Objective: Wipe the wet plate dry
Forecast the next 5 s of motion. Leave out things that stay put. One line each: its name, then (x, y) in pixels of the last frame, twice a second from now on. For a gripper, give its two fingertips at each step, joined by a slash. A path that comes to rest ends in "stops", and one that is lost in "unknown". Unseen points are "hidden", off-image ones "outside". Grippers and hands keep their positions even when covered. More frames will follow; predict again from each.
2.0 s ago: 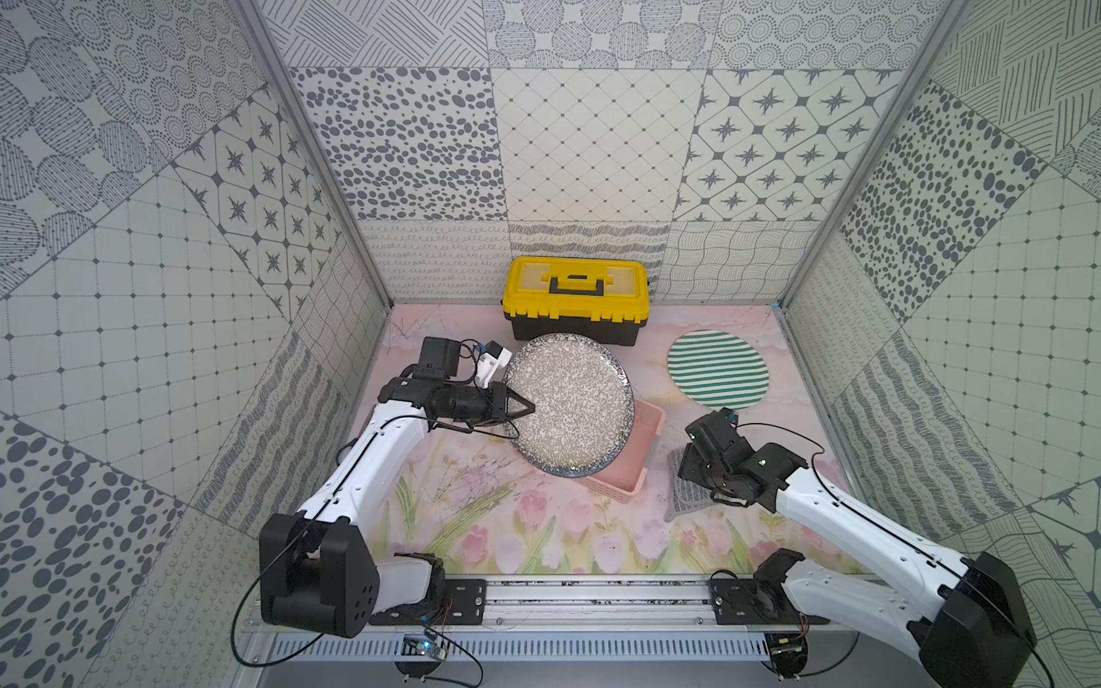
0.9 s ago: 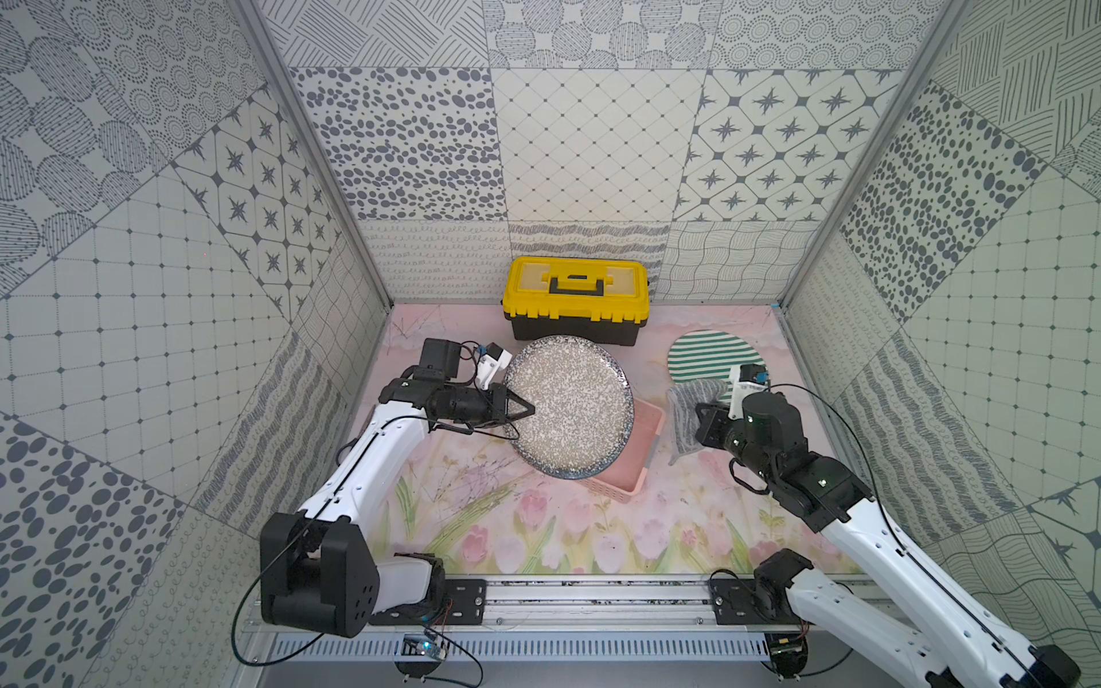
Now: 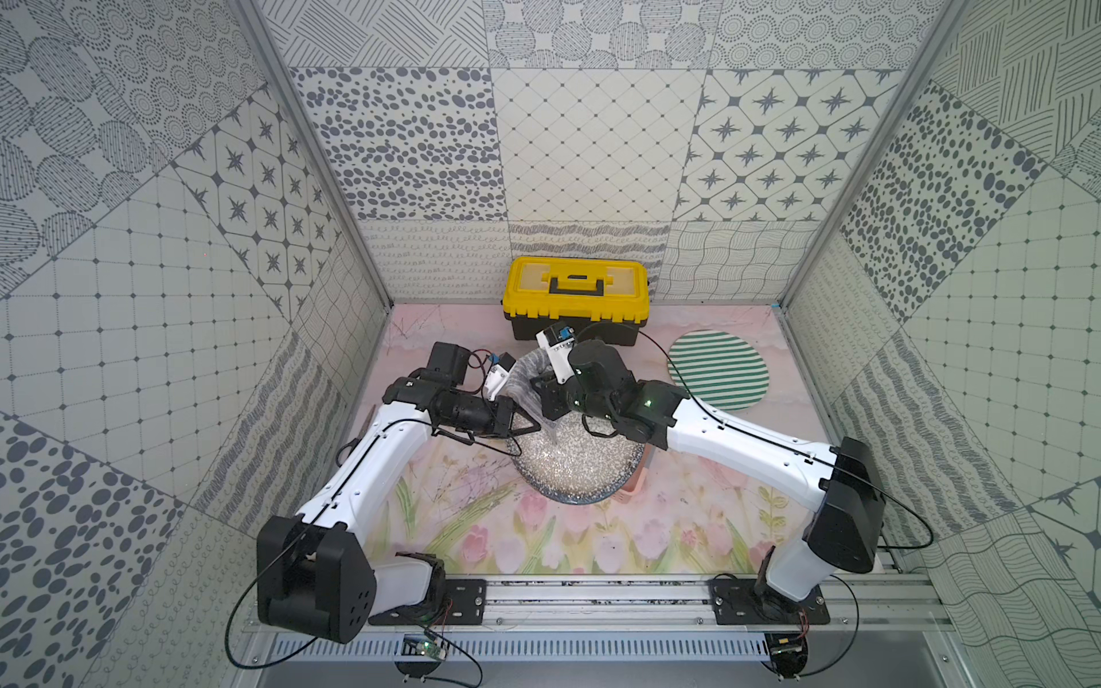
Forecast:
speckled plate: (580, 428) (581, 432) (576, 427) (578, 416) (574, 412) (572, 411) (571, 407) (571, 402) (575, 402) (583, 409) (589, 424)
grey striped cloth: (535, 385) (607, 387) (569, 415) (597, 408) (557, 424) (541, 437) (549, 446) (562, 455) (629, 421) (669, 361) (624, 316)
robot's left gripper: (536, 425)/(540, 425) (538, 426)/(541, 426) (537, 421)/(541, 421) (536, 413)/(540, 413) (534, 409)/(538, 409) (531, 407)/(536, 408) (533, 407)/(537, 408) (533, 401)/(538, 402) (533, 397)/(537, 398) (541, 403)/(545, 404) (547, 417)/(551, 419)
robot's right gripper: (531, 382)/(533, 381) (608, 378)/(609, 378) (571, 404)/(573, 404) (597, 397)/(599, 397) (573, 411)/(575, 411) (526, 430)/(527, 429) (516, 445)/(518, 444) (553, 447)/(554, 446) (623, 418)/(625, 418) (686, 348)/(687, 348) (625, 306)/(627, 306)

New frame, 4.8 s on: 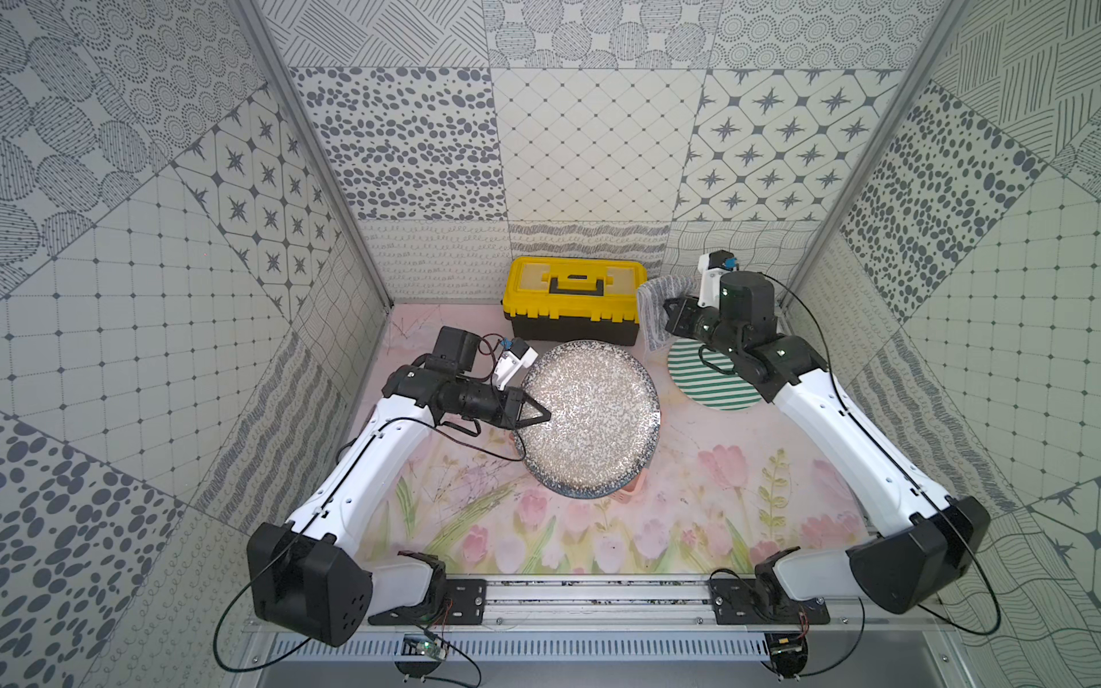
speckled plate: (588, 420) (590, 430) (587, 440) (586, 441) (585, 442) (585, 444) (584, 443) (581, 429) (578, 404) (578, 390) (576, 380)
grey striped cloth: (664, 310) (564, 327) (553, 346) (559, 346) (571, 347) (605, 357) (634, 373) (649, 392) (652, 418) (648, 439) (636, 456)
robot's left gripper: (546, 413)/(549, 414) (549, 420)/(552, 422) (545, 426)/(549, 429) (546, 426)/(550, 429) (547, 426)/(550, 429) (547, 426)/(550, 429) (549, 424)/(552, 427) (542, 409)/(546, 410) (537, 390)/(541, 390) (536, 379)/(539, 378) (537, 373)/(540, 373)
robot's right gripper: (664, 304)/(666, 304) (567, 330)/(569, 329) (556, 356)/(557, 355) (565, 359)/(566, 358) (570, 358)/(572, 357) (608, 366)/(609, 365) (634, 380)/(635, 380) (644, 392)/(645, 391) (644, 405)/(645, 405) (641, 419)/(642, 419) (629, 434)/(631, 434)

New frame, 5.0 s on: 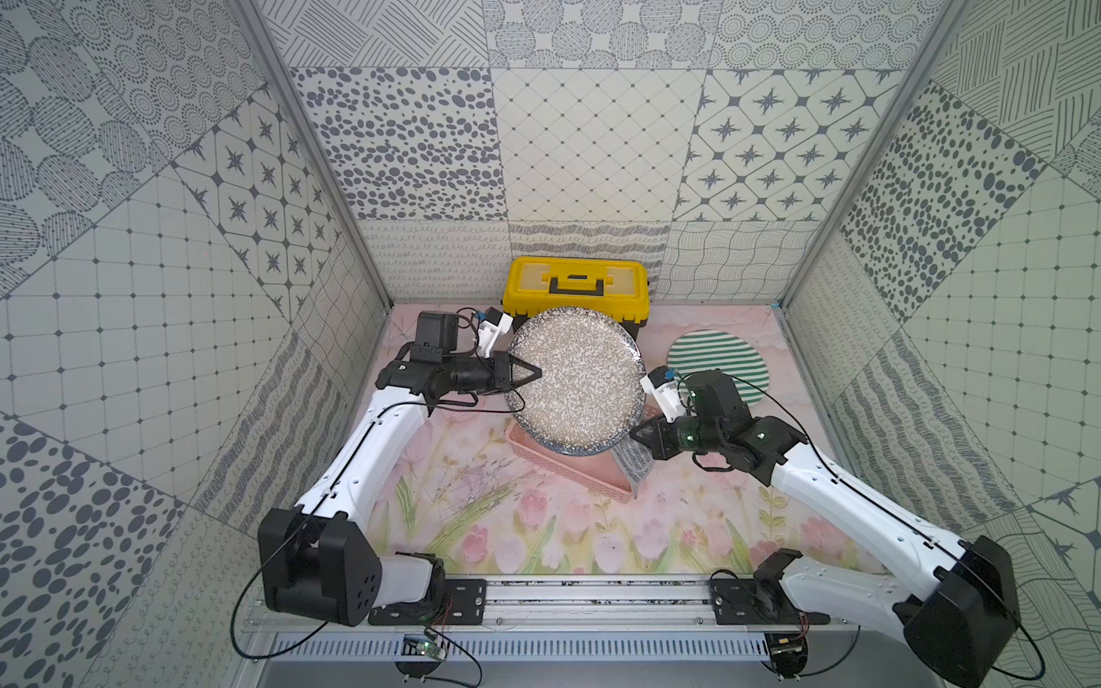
grey striped cloth: (636, 456) (614, 464) (589, 472) (554, 461) (525, 445) (521, 428) (587, 420) (671, 457) (699, 479) stops
robot's right gripper: (629, 434)/(631, 434) (613, 448)/(614, 447) (588, 454)/(589, 452) (557, 449)/(559, 448) (529, 429)/(531, 427) (515, 399)/(517, 397) (589, 393)/(591, 392) (691, 446)/(693, 446) (686, 459)/(723, 474) (666, 390)/(691, 399) (637, 379)/(650, 386)

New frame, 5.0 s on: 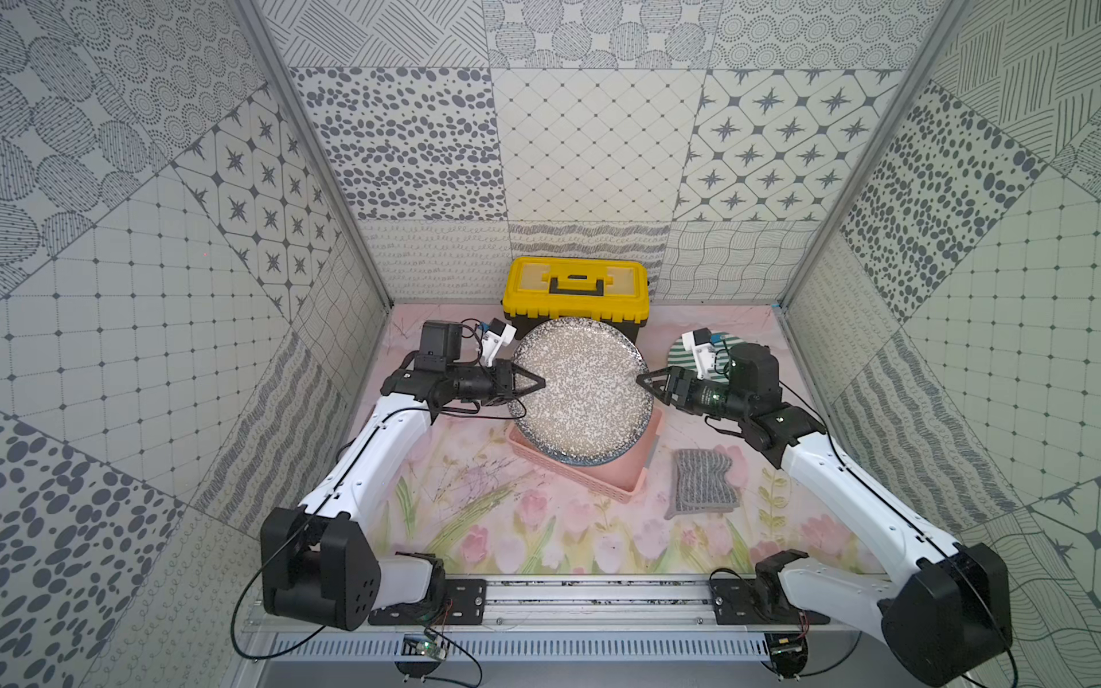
speckled plate: (583, 390) (586, 389) (587, 389) (604, 388) (660, 377) (715, 366) (720, 365) (718, 363) (719, 366) stops
robot's left gripper: (540, 383)/(543, 382) (542, 385)/(544, 384) (544, 382)/(546, 381) (535, 379)/(552, 374) (523, 366)/(546, 365) (514, 370)/(541, 374) (509, 390)/(538, 394) stops
robot's right gripper: (638, 379)/(652, 386) (621, 385)/(624, 387) (629, 379)/(631, 380) (639, 379)/(640, 381) (711, 377)/(712, 382) (756, 378)/(756, 384) (751, 386)/(751, 392) (751, 371)/(751, 377) (750, 374)/(751, 380) (751, 383)/(755, 397) (753, 381)/(764, 412)

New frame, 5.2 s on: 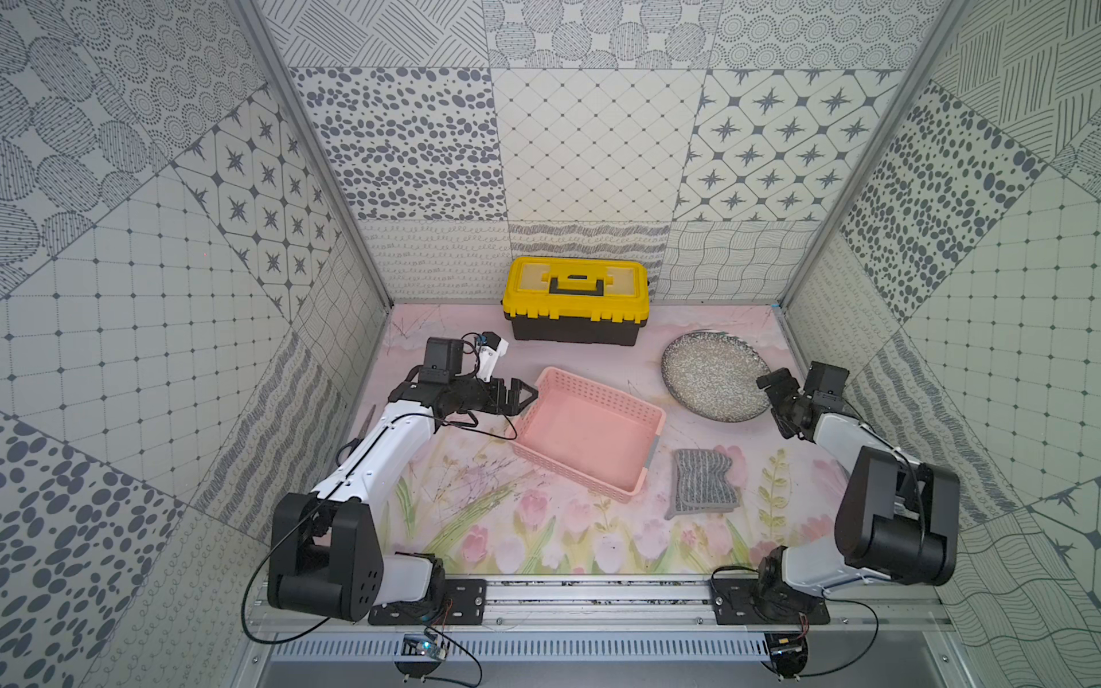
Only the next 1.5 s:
robot's left gripper: (502, 387)/(534, 393) (464, 393)/(499, 395) (459, 416)/(495, 417) (458, 405)/(495, 407)
robot's right gripper: (762, 378)/(778, 413) (726, 373)/(761, 394) (710, 389)/(752, 396) (703, 395)/(745, 396)

